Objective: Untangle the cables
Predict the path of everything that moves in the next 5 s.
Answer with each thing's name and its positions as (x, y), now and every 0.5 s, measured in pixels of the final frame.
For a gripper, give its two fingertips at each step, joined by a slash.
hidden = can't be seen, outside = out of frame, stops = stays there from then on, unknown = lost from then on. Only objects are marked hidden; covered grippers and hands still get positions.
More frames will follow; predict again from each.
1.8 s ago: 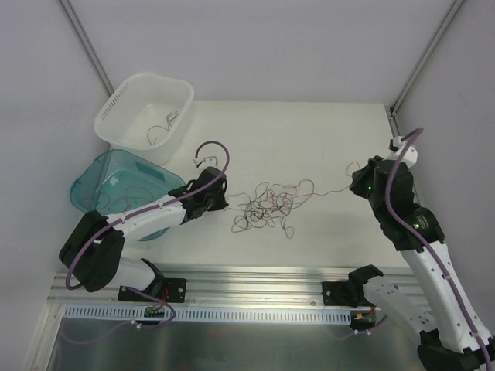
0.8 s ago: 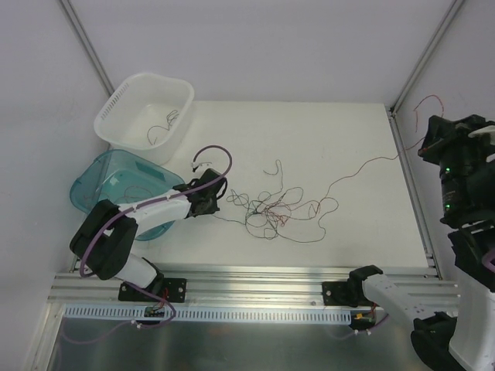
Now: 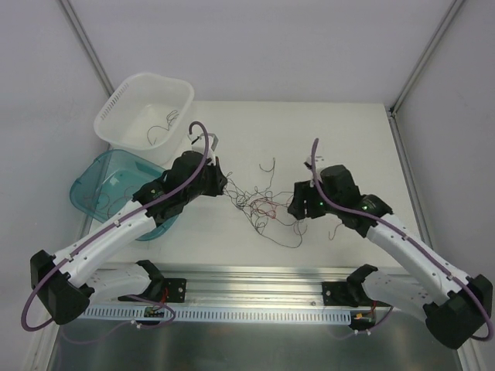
thin black cable: (255, 202) (253, 204) (264, 192) (290, 167) (293, 163) (294, 197) (290, 211) (283, 212) (277, 212) (263, 207) (247, 203)
thin black cable: (261, 202) (260, 203) (278, 191) (325, 168) (349, 167) (328, 190) (313, 201) (306, 204) (297, 205) (276, 204) (258, 202)
thin dark brown cable: (278, 216) (278, 218) (291, 208) (331, 186) (362, 180) (342, 197) (329, 207) (321, 211) (316, 212) (319, 208) (333, 192)
thin red cable: (282, 210) (282, 212) (293, 211) (327, 208) (349, 207) (344, 216) (338, 219) (329, 221) (323, 221) (305, 219) (289, 216)
robot's left gripper: (226, 180)/(227, 180) (228, 185)/(229, 185) (204, 182)/(205, 182) (167, 174)/(168, 174) (108, 169)/(109, 168) (193, 190)/(194, 190) (218, 212)/(239, 225) (278, 206)/(288, 223) (292, 215)/(292, 216) (260, 203)/(260, 204) (209, 198)/(210, 198)
robot's right gripper: (289, 209)/(304, 205) (244, 226)/(252, 220) (263, 206)/(263, 206) (377, 152)/(377, 152) (389, 154)/(389, 154) (339, 179)/(339, 179) (316, 195)/(316, 195) (305, 196)/(305, 196) (306, 195)/(306, 195) (346, 191)/(346, 191) (388, 178)/(388, 178)

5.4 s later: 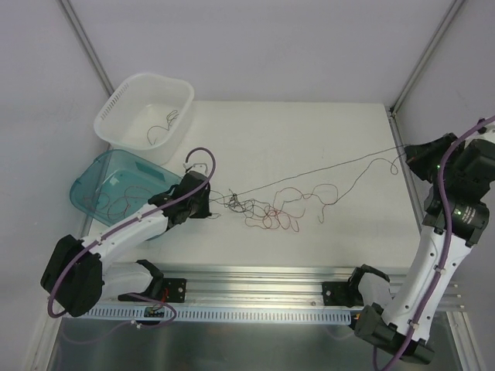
thin black cable: (238, 203) (241, 201) (243, 199) (243, 199) (241, 199) (240, 199) (242, 197) (252, 199) (263, 200) (308, 187) (301, 189)
thin black cable: (254, 201) (257, 200) (257, 198) (257, 199) (257, 200) (256, 200) (258, 200) (267, 199) (277, 199) (319, 188) (314, 188)
thin dark brown cable: (348, 172) (366, 147) (361, 148) (334, 189) (325, 202) (322, 204) (323, 203) (322, 203) (320, 204) (361, 200) (357, 203)
thin red cable: (286, 212) (295, 210) (295, 209) (293, 211) (293, 212) (292, 213) (292, 213) (294, 214) (297, 214) (344, 206) (337, 207)
robot's left gripper: (207, 209)/(208, 209) (214, 214)/(215, 214) (221, 207)/(231, 208) (213, 209)/(233, 214) (206, 217)/(219, 220) (219, 214)/(223, 216) (230, 206)/(230, 206) (237, 209)/(238, 209) (219, 204)/(219, 204) (206, 197)/(209, 197) (243, 196)/(262, 211)
robot's right gripper: (410, 148)/(410, 148) (441, 90)/(441, 90) (388, 103)/(388, 103) (338, 168)/(354, 175) (296, 188)/(315, 185) (271, 191)/(289, 186) (257, 197)/(274, 193) (251, 206)/(260, 206) (297, 191)/(297, 191) (351, 176)/(351, 176) (313, 180)/(313, 180)

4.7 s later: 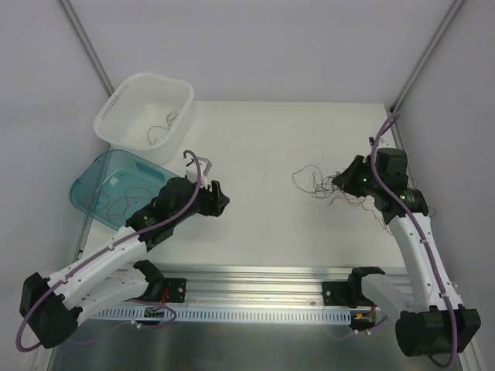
thin black cable: (323, 183) (290, 192) (285, 196) (274, 195) (247, 201) (242, 200) (235, 202) (232, 204) (232, 204) (230, 203) (228, 202)
thin black cable: (333, 185) (305, 189) (297, 192) (289, 192) (287, 200) (280, 204) (273, 207) (271, 209) (269, 209) (265, 208) (264, 206)
thin dark brown cable: (376, 198) (347, 206) (341, 207) (335, 207) (329, 212) (328, 214) (328, 215) (338, 210) (338, 207) (331, 207) (326, 207)
thin red cable: (362, 203) (325, 209) (318, 209) (306, 209) (298, 217) (296, 219) (297, 220) (299, 220) (295, 220) (288, 219) (285, 219)
robot's left gripper: (214, 194)/(228, 199) (253, 197)/(270, 213) (270, 199)/(279, 213) (261, 192)/(261, 193) (222, 183)/(223, 184) (226, 167)/(226, 168) (229, 179)/(230, 179) (228, 177)/(229, 178) (228, 177)/(229, 178) (225, 176)/(225, 177) (222, 177)/(223, 177)
robot's right gripper: (334, 180)/(334, 180) (307, 176)/(307, 176) (296, 180)/(296, 180) (301, 181)/(301, 181) (315, 193)/(315, 193) (298, 207)/(312, 207) (287, 194)/(301, 191) (270, 213)/(282, 211) (255, 209)/(264, 208) (250, 205)/(255, 205) (247, 205)/(248, 205)

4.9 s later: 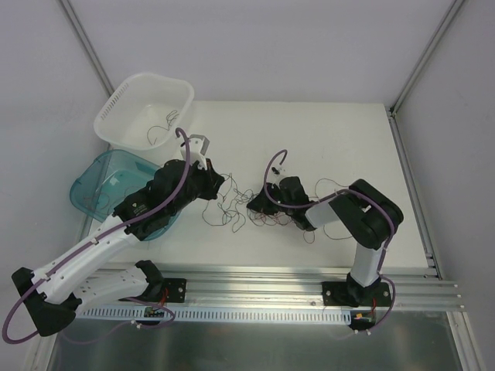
thin black cable: (229, 202) (224, 195) (217, 167) (205, 131) (231, 191) (236, 201) (233, 197) (230, 193) (226, 182) (201, 147) (170, 112)
thin black cable: (261, 207) (281, 196) (334, 189) (334, 202) (337, 198) (338, 197) (335, 200) (332, 202) (325, 204) (323, 204) (329, 204)
thin dark brown cable: (325, 207) (334, 209) (334, 202) (334, 201) (334, 201) (334, 201) (337, 201) stops
thin red cable: (283, 219) (302, 217) (314, 206) stops
robot's left gripper: (222, 177)/(223, 177) (197, 169)/(198, 170) (158, 143)/(159, 142) (147, 90)/(148, 90) (199, 151)/(200, 151) (198, 167)/(199, 167) (197, 166)/(197, 166) (197, 165)/(197, 165) (192, 147)/(192, 147) (163, 121)/(164, 121) (114, 71)/(115, 71)
robot's right gripper: (247, 205)/(248, 205) (277, 194)/(277, 194) (341, 182)/(341, 182) (335, 202)/(335, 202) (335, 190)/(335, 190) (340, 189)/(340, 189) (316, 196)/(333, 198) (285, 224)/(297, 220) (293, 229)/(293, 229) (314, 226)/(314, 226) (326, 223)/(326, 223)

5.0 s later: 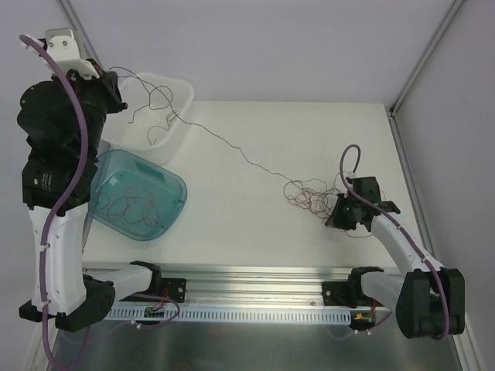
thin black cable: (170, 111) (112, 74) (165, 89) (135, 94) (135, 118) (144, 134) stops
thin black cable: (329, 204) (331, 207) (329, 210) (329, 210) (329, 210) (329, 210) (329, 210) (304, 198) (273, 200) (261, 214) (254, 213)
thin dark brown cable: (339, 201) (339, 201) (339, 201) (339, 201) (339, 201) (339, 201) (339, 201) (341, 205) (340, 212) (336, 215) (334, 214)
thin red cable: (312, 202) (312, 202) (312, 202) (312, 202) (312, 202) (312, 202) (312, 202) (310, 204) (303, 206) (296, 207) (295, 207)
robot's left gripper: (114, 71)/(115, 71) (102, 54)/(103, 53) (110, 35)/(112, 35) (102, 22)/(104, 21) (128, 84)/(140, 81) (148, 107)/(175, 103) (204, 169)/(228, 175) (223, 192)/(245, 201) (236, 179)/(251, 199) (249, 188)/(254, 214) (261, 208)/(261, 216)
robot's right gripper: (326, 223)/(326, 223) (325, 226)/(325, 226) (303, 218)/(323, 219) (301, 218)/(322, 217) (299, 220)/(321, 219) (311, 209)/(335, 210) (322, 213)/(339, 216) (310, 202)/(310, 202) (271, 191)/(271, 191) (264, 207)/(264, 207) (262, 210)/(262, 210)

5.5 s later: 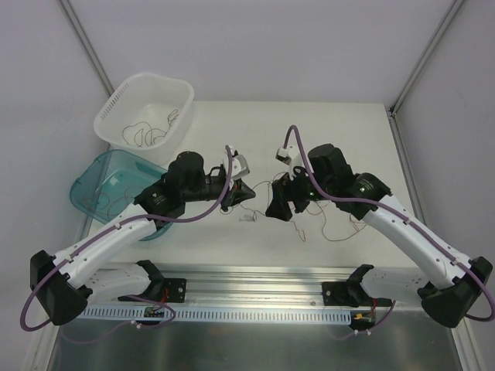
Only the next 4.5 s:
thin black cable: (247, 205) (224, 159) (173, 106) (155, 128) (152, 130) stops
thin dark brown cable: (331, 213) (323, 208) (322, 207) (322, 207) (322, 207) (322, 207) (318, 189) (312, 171) (298, 180) (285, 198)
thin red cable: (295, 206) (290, 199) (289, 198) (289, 198) (289, 198) (289, 198) (293, 194) (292, 192) (286, 197) (287, 204)
robot's left gripper: (256, 194)/(256, 194) (233, 147)/(233, 148) (172, 86)/(173, 86) (132, 89)/(156, 85) (156, 119)/(183, 116) (214, 191)/(238, 197) (221, 205)/(245, 212) (223, 198)/(247, 207) (221, 184)/(243, 200) (244, 177)/(258, 202)
robot's right gripper: (266, 213)/(279, 200) (283, 204)/(305, 189) (287, 208)/(310, 195) (293, 209)/(317, 197) (306, 206)/(333, 201) (316, 224)/(333, 226) (318, 213)/(318, 213) (317, 137)/(317, 137) (286, 154)/(286, 154) (269, 182)/(269, 182)

